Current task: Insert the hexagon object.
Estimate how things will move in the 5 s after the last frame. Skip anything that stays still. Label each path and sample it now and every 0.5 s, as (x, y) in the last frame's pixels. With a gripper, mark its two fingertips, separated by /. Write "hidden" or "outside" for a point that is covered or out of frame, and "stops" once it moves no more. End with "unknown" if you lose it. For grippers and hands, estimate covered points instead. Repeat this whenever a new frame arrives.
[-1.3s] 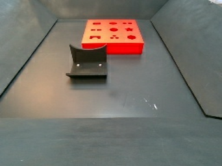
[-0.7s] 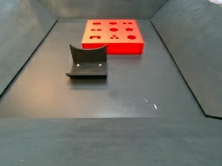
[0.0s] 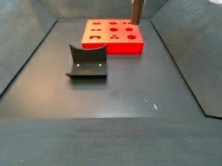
brown hexagonal peg: (137, 10) (136, 13) (135, 19) (134, 22) (133, 24) (135, 25) (136, 26) (135, 28) (134, 29) (134, 31) (134, 33)
robot gripper: (132, 3)/(144, 4) (131, 9)/(143, 9) (130, 15)/(141, 15) (129, 19)/(140, 20) (128, 20)/(139, 21) (131, 21)/(141, 22) (131, 22)/(142, 24) (130, 25)/(141, 25) (129, 27)/(139, 27) (129, 29)/(139, 29) (129, 30)/(139, 30)

